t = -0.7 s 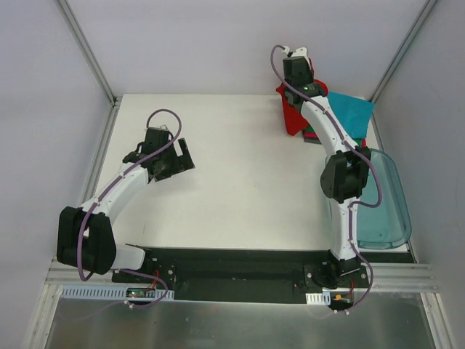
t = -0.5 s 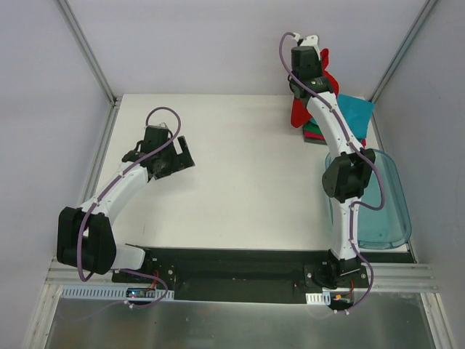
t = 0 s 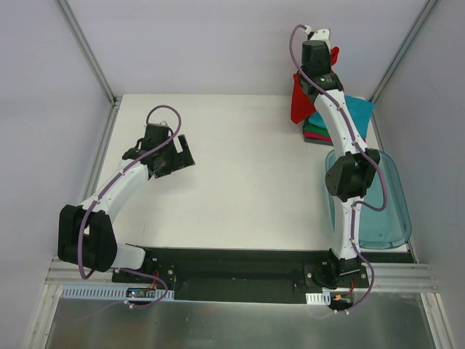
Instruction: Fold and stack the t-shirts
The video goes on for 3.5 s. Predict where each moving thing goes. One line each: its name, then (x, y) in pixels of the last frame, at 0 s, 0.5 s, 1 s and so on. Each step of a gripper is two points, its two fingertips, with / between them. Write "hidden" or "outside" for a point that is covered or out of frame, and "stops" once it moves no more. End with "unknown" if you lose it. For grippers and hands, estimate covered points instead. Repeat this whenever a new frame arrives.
red t-shirt: (314, 87) (326, 85) (334, 95) (339, 111) stops
robot's left gripper: (170, 171)/(193, 162) (171, 170)/(194, 161) (172, 170)/(194, 162) (172, 172)/(195, 163) (174, 172)/(196, 163) (174, 173)/(197, 164) (174, 172)/(197, 164) (162, 177)/(185, 167)
robot's right gripper: (328, 72)/(328, 72) (344, 69)/(344, 69) (355, 79)/(355, 79) (358, 96)/(372, 98) (345, 103)/(369, 108) (320, 121)/(343, 120) (320, 120)/(343, 116) (349, 155)/(377, 166)

